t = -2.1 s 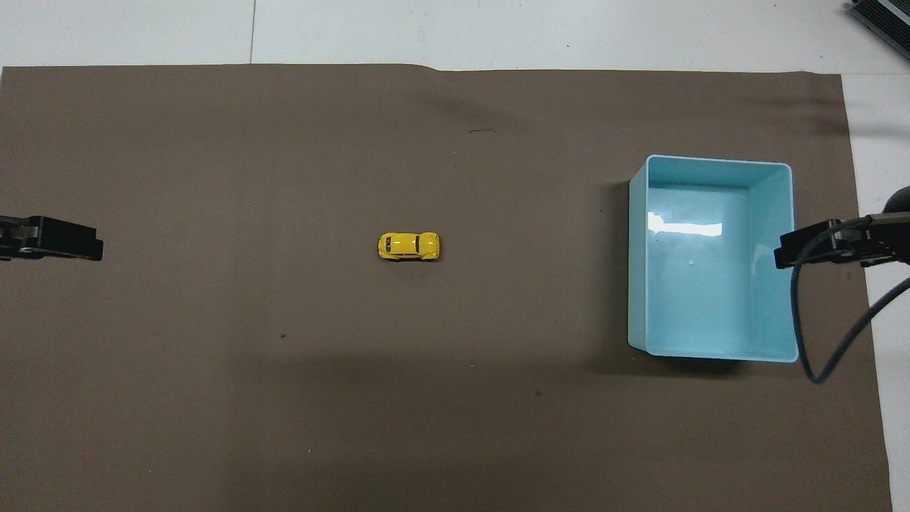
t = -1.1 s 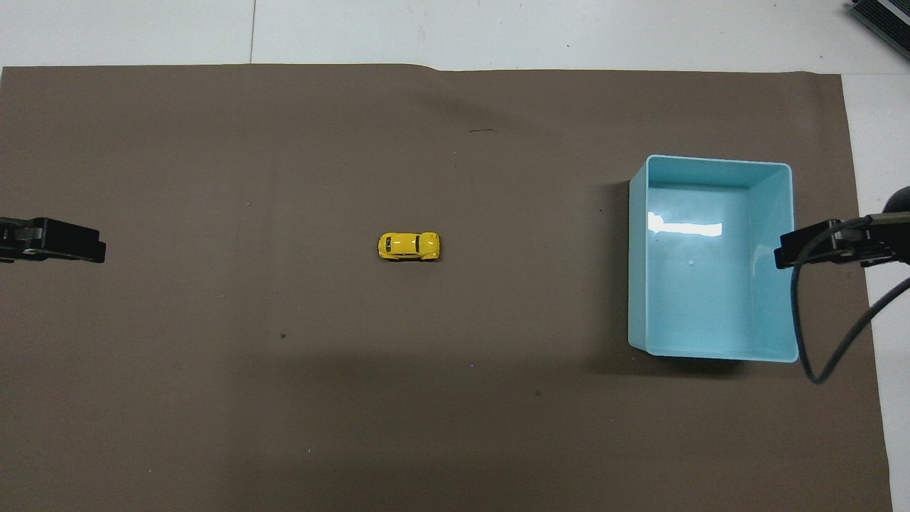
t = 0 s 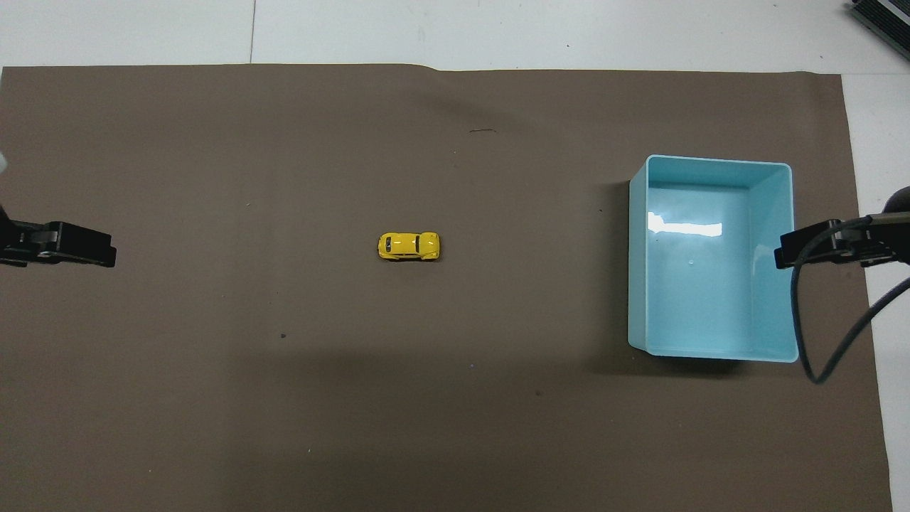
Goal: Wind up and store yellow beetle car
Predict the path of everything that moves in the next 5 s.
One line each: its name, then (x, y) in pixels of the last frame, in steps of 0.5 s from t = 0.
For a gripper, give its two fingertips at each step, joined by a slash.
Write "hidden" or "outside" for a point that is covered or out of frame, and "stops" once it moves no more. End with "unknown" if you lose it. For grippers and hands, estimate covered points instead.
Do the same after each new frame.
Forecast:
robot's left gripper: (105, 255)/(21, 256) (111, 260)/(28, 261) (136, 271)/(59, 276) (149, 262)/(73, 278) (156, 249)/(85, 282) (177, 223)/(137, 281) (247, 204)/(234, 265) (339, 204)/(338, 260) (376, 215)/(379, 269) (408, 212)/(412, 261) (406, 219)/(409, 266)

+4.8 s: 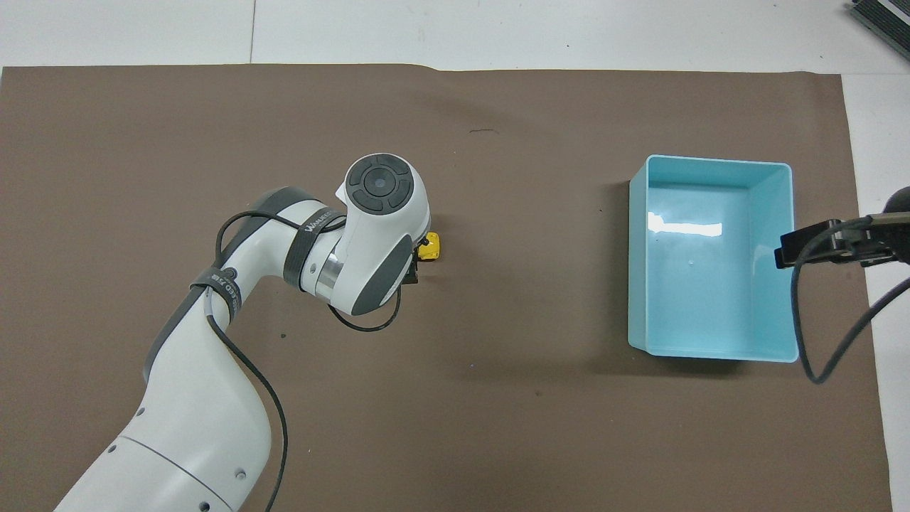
yellow toy beetle car: (409, 246) (409, 246) (409, 247) (396, 245) (361, 241) (360, 240) (455, 241) (583, 239) (596, 240) stops
robot's left gripper: (407, 216)/(410, 264) (408, 233)/(410, 256) (406, 233)/(407, 255) (374, 229)/(375, 250) (344, 225)/(344, 247) (332, 217)/(331, 254) (324, 194)/(324, 243) (319, 182)/(320, 233) (309, 160)/(306, 215) (279, 147)/(266, 205) (260, 165)/(223, 215)

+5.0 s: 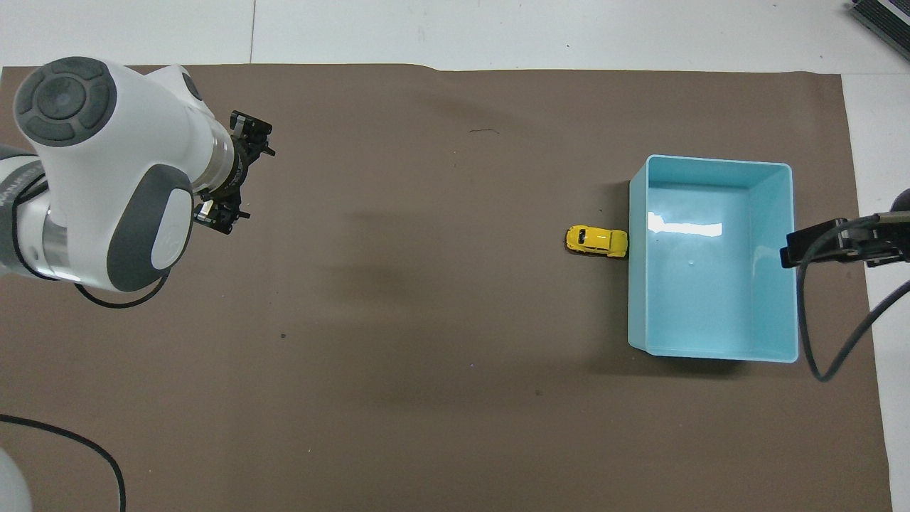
robot's left gripper: (259, 165)/(222, 215) (224, 186)/(165, 220) (202, 204)/(135, 216) (165, 212)/(97, 211) (144, 212)/(71, 210) (109, 230)/(28, 228) (100, 238)/(17, 236) stops
robot's right gripper: (872, 252)/(792, 253) (849, 239)/(773, 240) (806, 241)/(731, 225) (759, 242)/(694, 208) (690, 255)/(640, 209) (652, 253)/(618, 201) (625, 252)/(609, 198) (607, 254)/(600, 203) (597, 257)/(591, 208) (597, 259)/(593, 212) (596, 248)/(594, 223)

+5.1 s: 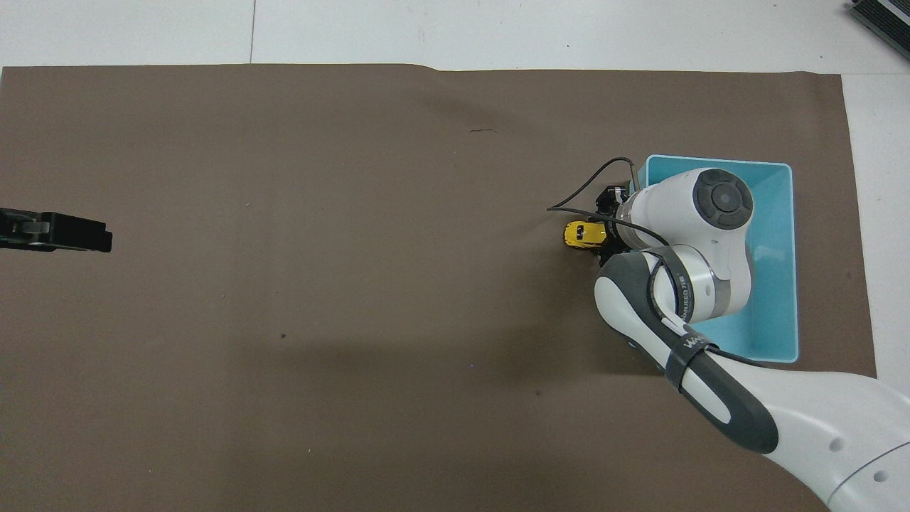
yellow toy beetle car: (596, 235) (593, 233) (600, 227) (607, 224) (619, 229) (653, 243) (700, 257) (724, 274) (718, 283) (705, 287) (704, 287)
robot's right gripper: (596, 247)/(594, 223) (598, 242)/(596, 218) (602, 236)/(599, 210) (608, 237)/(605, 210) (621, 240)/(612, 214) (659, 250)/(641, 229) (706, 259)/(680, 246) (734, 273)/(707, 269) (731, 281)/(705, 281) (717, 287)/(692, 286) (715, 287)/(691, 287)

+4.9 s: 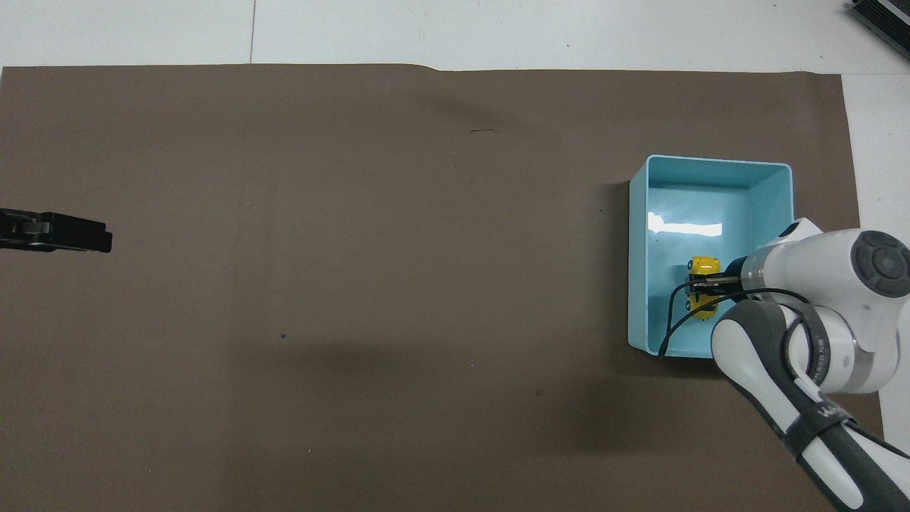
robot's right gripper: (715, 287)/(691, 287) (711, 288)/(687, 288) (727, 282)/(679, 282) (748, 270)/(696, 271) (766, 264)/(710, 264) (801, 253)/(739, 251) (824, 256)/(758, 254) (831, 262)/(763, 260) (835, 258)/(766, 257) (844, 258)/(773, 257) (879, 264)/(801, 262)

